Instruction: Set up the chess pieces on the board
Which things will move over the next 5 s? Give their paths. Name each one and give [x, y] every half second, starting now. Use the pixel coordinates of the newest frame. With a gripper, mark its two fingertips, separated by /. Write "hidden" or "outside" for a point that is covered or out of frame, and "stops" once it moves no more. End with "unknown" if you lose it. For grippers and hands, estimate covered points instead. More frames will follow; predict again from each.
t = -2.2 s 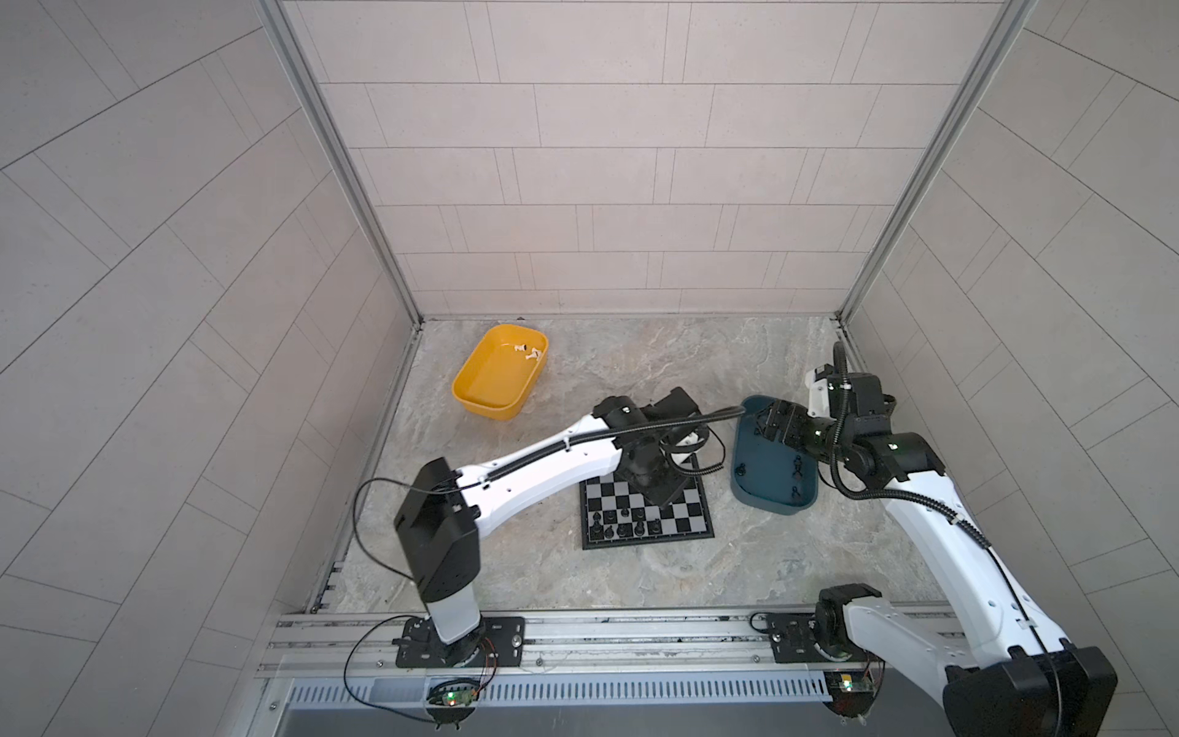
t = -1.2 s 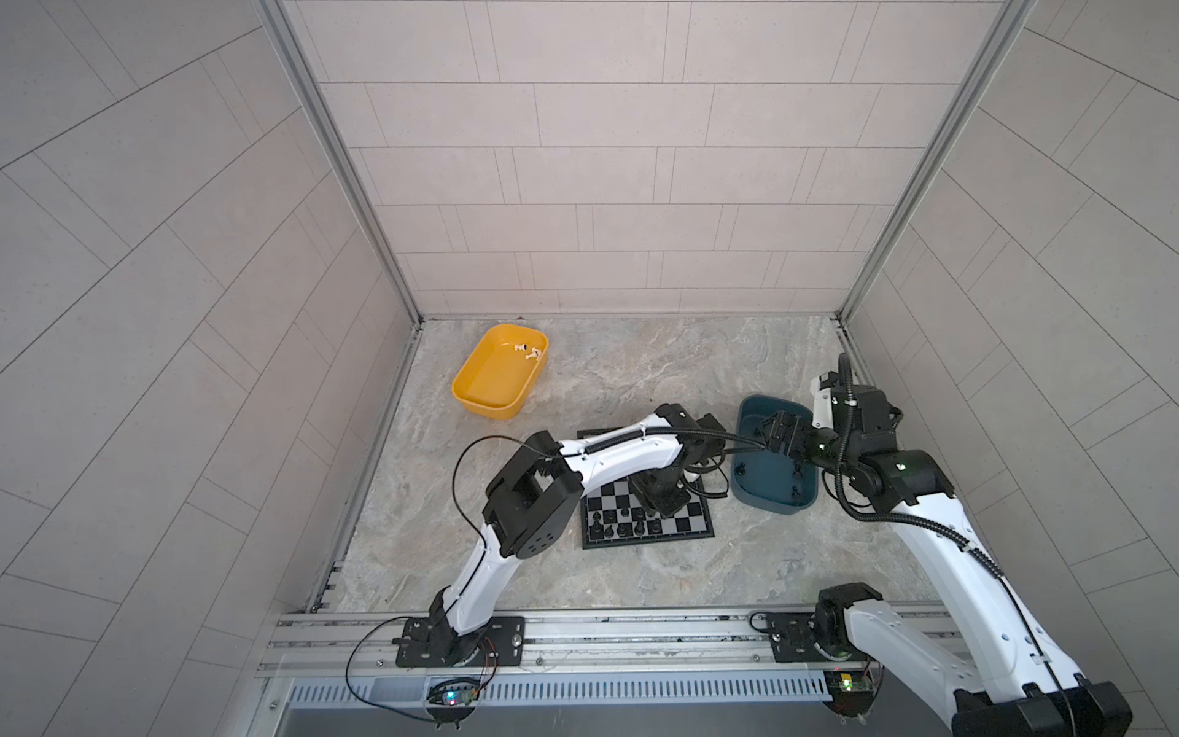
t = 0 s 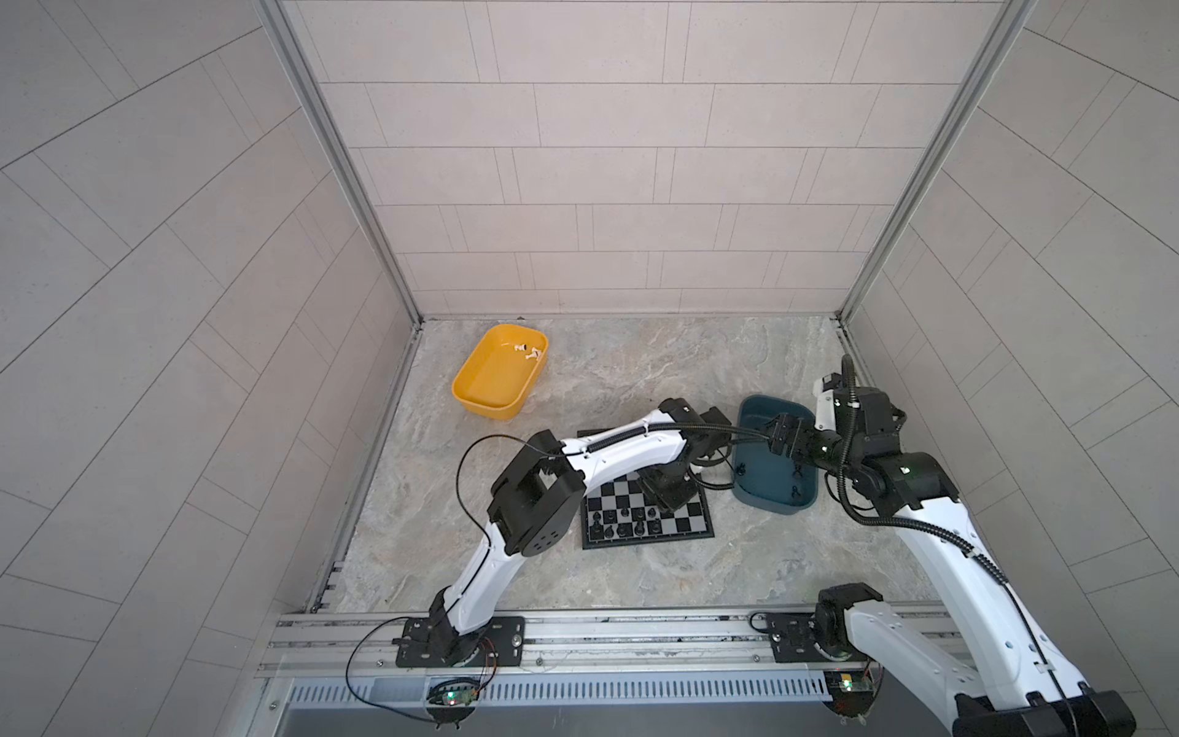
black chess pawn: [759, 431] [759, 431] [759, 431] [759, 431] [759, 431] [759, 431] [759, 431] [761, 431] [734, 430] [674, 428] [665, 429]
left gripper: [652, 503]/[667, 510] [630, 462]/[644, 457] [609, 467]/[625, 448] [607, 466]/[624, 446] [606, 466]/[623, 446] [607, 466]/[623, 446] [608, 465]/[625, 444] [608, 464]/[625, 441] [618, 450]/[635, 430] [643, 424]/[658, 412] [659, 433]/[669, 424]
right gripper: [764, 440]/[772, 424] [766, 430]/[772, 415] [758, 430]/[756, 413] [759, 434]/[750, 416] [759, 437]/[753, 423] [759, 436]/[754, 426] [759, 435]/[755, 427] [761, 435]/[757, 427] [734, 434]/[733, 426] [674, 432]/[676, 424] [665, 434]/[668, 425]

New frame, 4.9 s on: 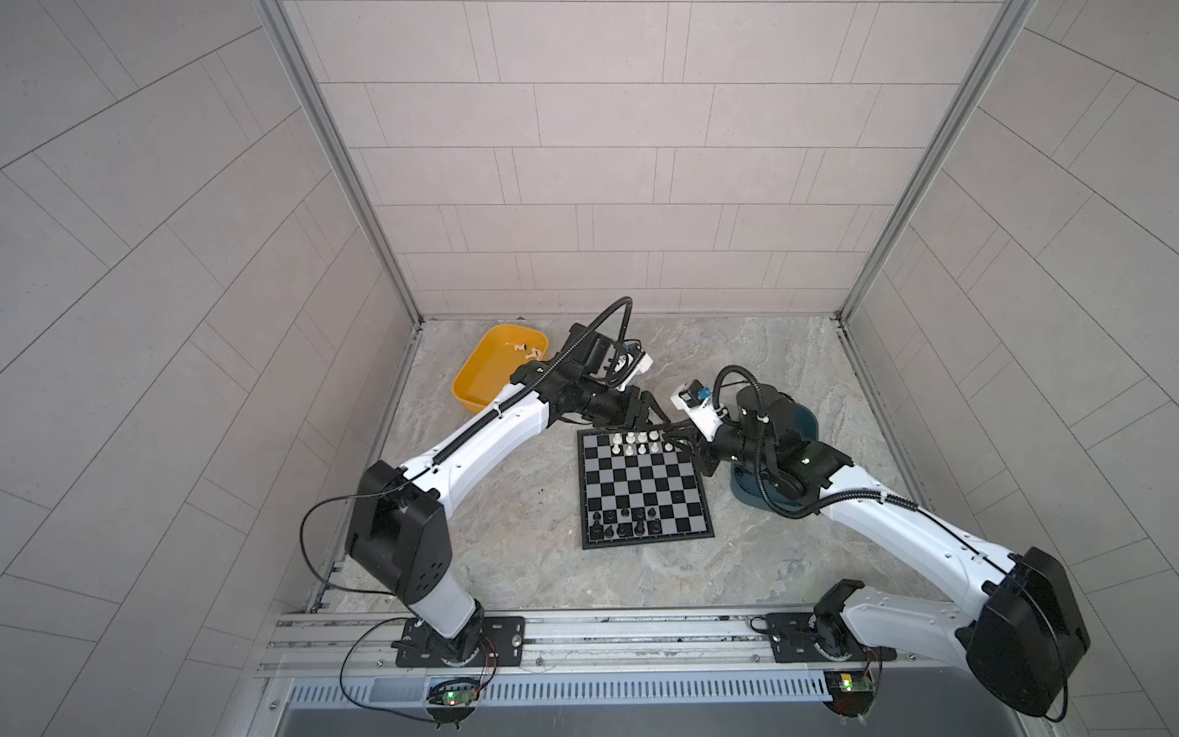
black chess pawn: [665, 429] [667, 427] hidden hidden [665, 507] stops
left gripper: [658, 433]/[669, 424] [663, 431]/[669, 426] [663, 465]/[670, 463] [663, 495]/[670, 497] [661, 507]/[669, 509] [661, 510]/[671, 514] [660, 510]/[672, 516] [668, 500]/[681, 503] [641, 485]/[659, 471] [626, 477]/[646, 455] [625, 474]/[645, 451]
right gripper: [665, 433]/[667, 426] [667, 437]/[672, 422] [717, 432]/[724, 414] [757, 430]/[764, 410] [755, 439]/[764, 422] [755, 438]/[764, 422] [755, 437]/[764, 420] [760, 443]/[767, 426] [752, 456]/[752, 442] [746, 465]/[741, 454] [742, 470]/[735, 462]

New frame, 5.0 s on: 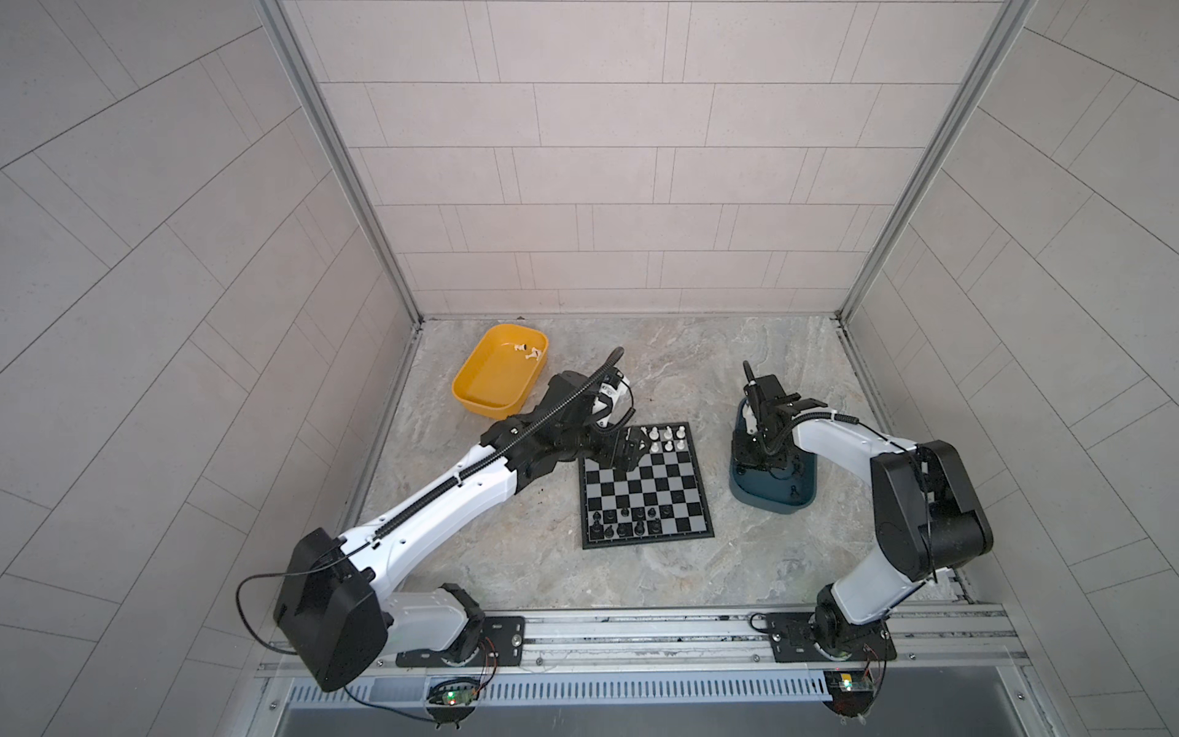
black chess piece: [741, 468] [745, 452] [722, 472] [683, 514] stops
left gripper: [625, 474]/[645, 451] [623, 470]/[644, 448] [615, 477]/[635, 454] [604, 488]/[623, 464] stops
right gripper: [742, 470]/[735, 462] [746, 454]/[743, 447] [723, 474]/[719, 468] [685, 516]/[678, 512] [682, 524]/[674, 520] stops

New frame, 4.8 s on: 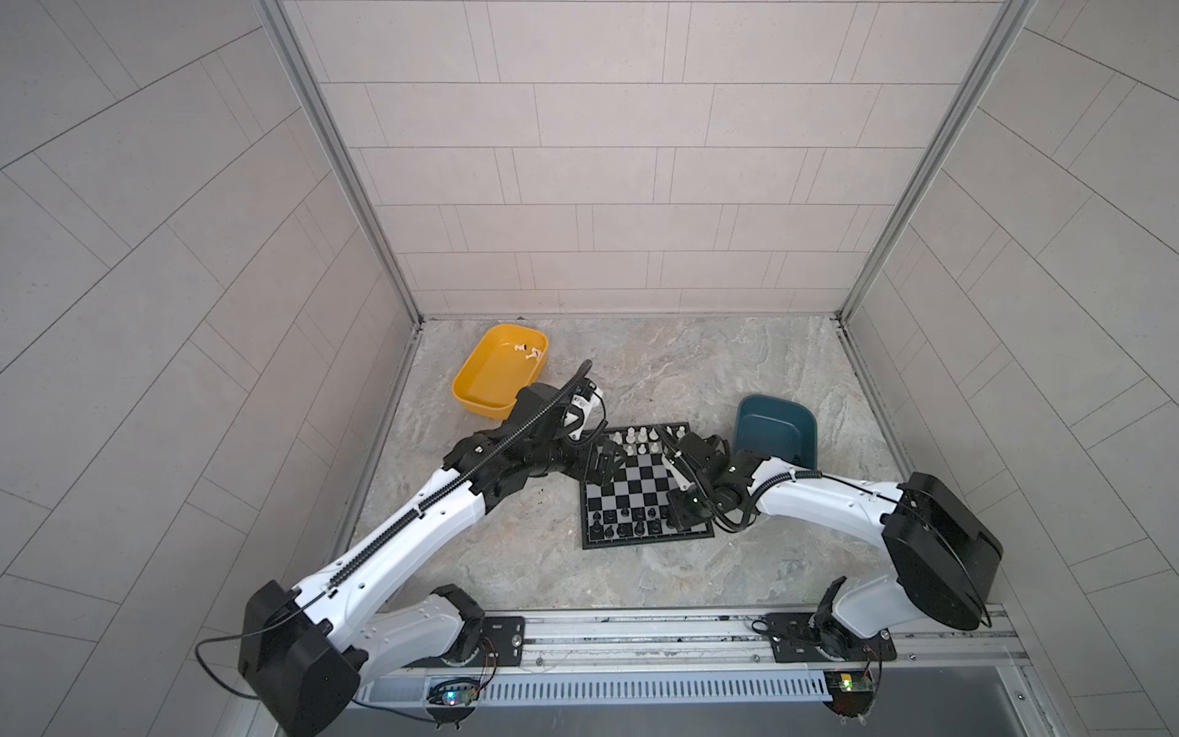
right gripper: [687, 527]/[676, 521] [687, 529]/[676, 521] [724, 479]/[717, 468] [767, 456]/[758, 446] [776, 458]/[764, 447] [774, 456]/[762, 445] [778, 460]/[767, 449] [779, 471]/[768, 459] [778, 462]/[767, 451] stops

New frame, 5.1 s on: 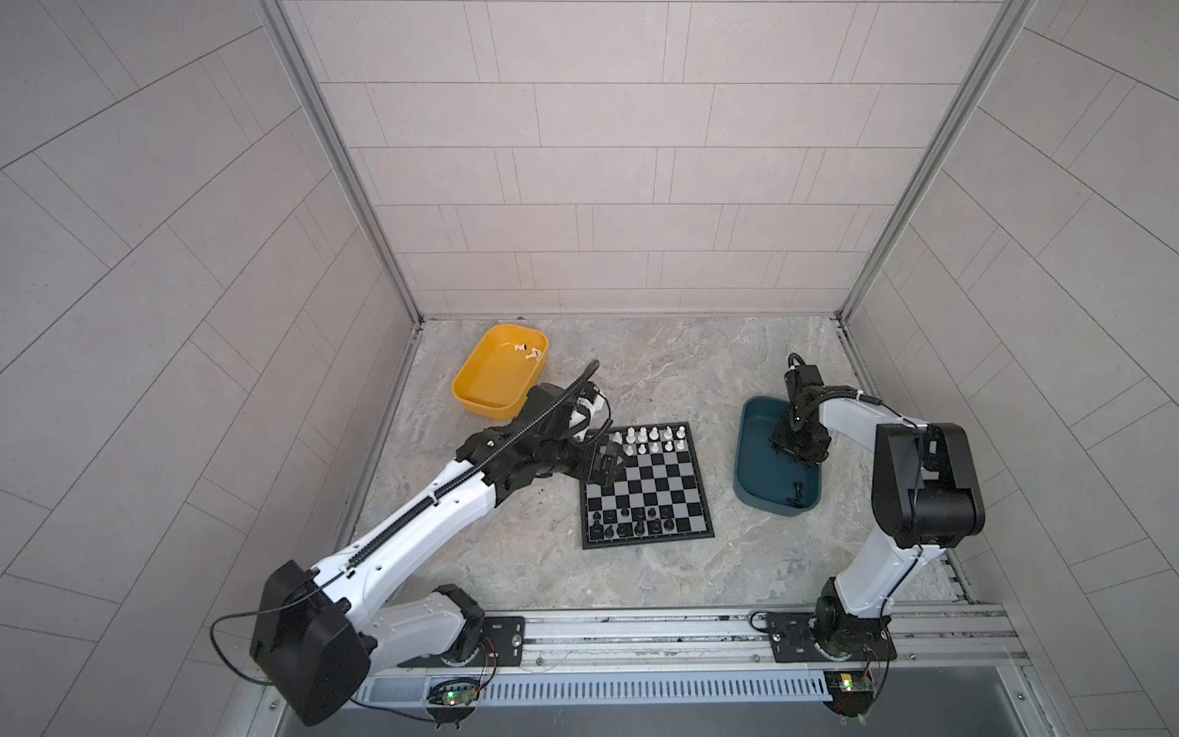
black chess pawn: hidden hidden hidden [798, 446] [798, 446] hidden hidden hidden hidden hidden [685, 422]
left gripper: [606, 485]/[625, 461] [606, 485]/[625, 461] [606, 485]/[625, 461] [606, 485]/[625, 461] [606, 485]/[625, 461] [606, 485]/[625, 461] [606, 485]/[625, 461] [606, 485]/[625, 461] [606, 485]/[625, 461] [611, 481]/[630, 455] [617, 434]/[637, 417]
right gripper: [783, 455]/[774, 444] [787, 453]/[777, 442] [790, 450]/[781, 439] [791, 437]/[783, 426] [792, 446]/[781, 435] [791, 450]/[782, 440] [791, 454]/[783, 444] [790, 453]/[785, 446] [790, 452]/[785, 444] [775, 424]/[773, 415] [691, 425]/[693, 418]

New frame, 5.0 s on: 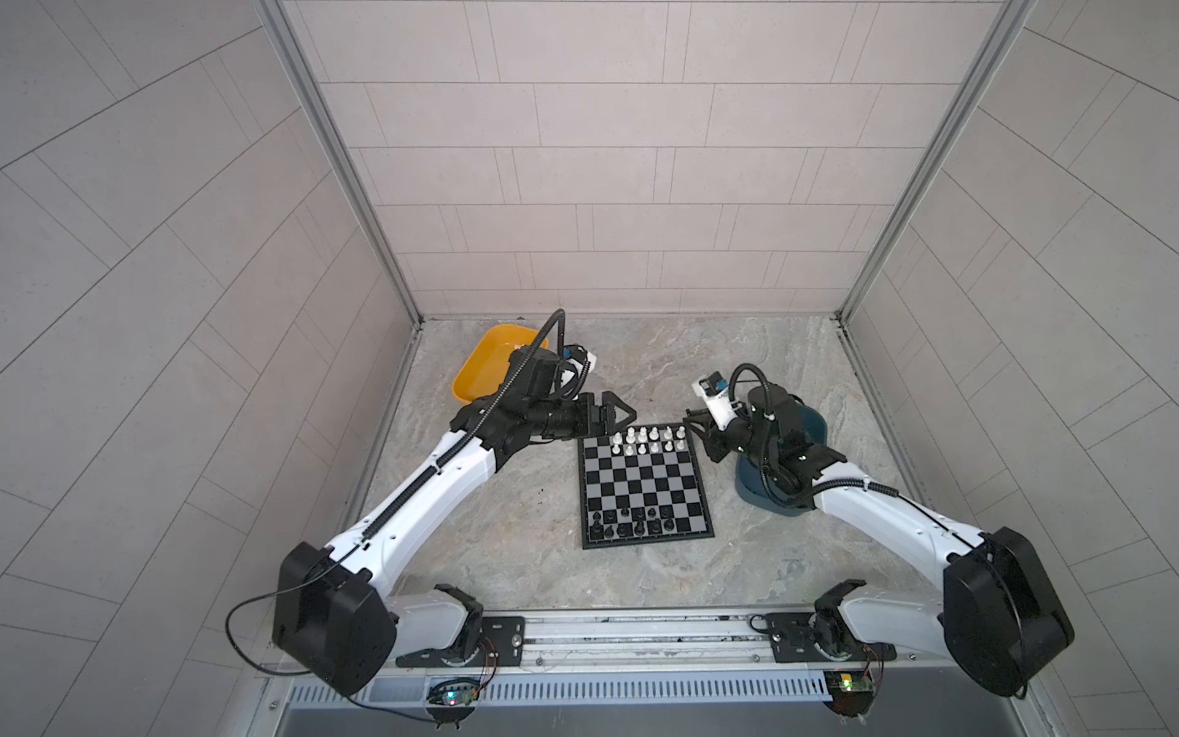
black chess pawn: [685, 422] [670, 436] [664, 440] [663, 440] [663, 440] hidden hidden [678, 509] stops
left gripper: [617, 431]/[637, 415] [645, 444]/[658, 430] [657, 447]/[666, 435] [660, 444]/[667, 437] [662, 455]/[670, 451] [668, 477]/[675, 477] [673, 498]/[681, 500] [676, 511]/[684, 513] stops
right gripper: [685, 426]/[687, 418] [670, 439]/[672, 432] [664, 444]/[666, 437] [661, 444]/[663, 437] [685, 440]/[685, 420] [731, 422]/[729, 397] [765, 415]/[764, 388] [765, 433]/[773, 411] [761, 435]/[770, 413] [759, 435]/[768, 413] [778, 435]/[784, 414]

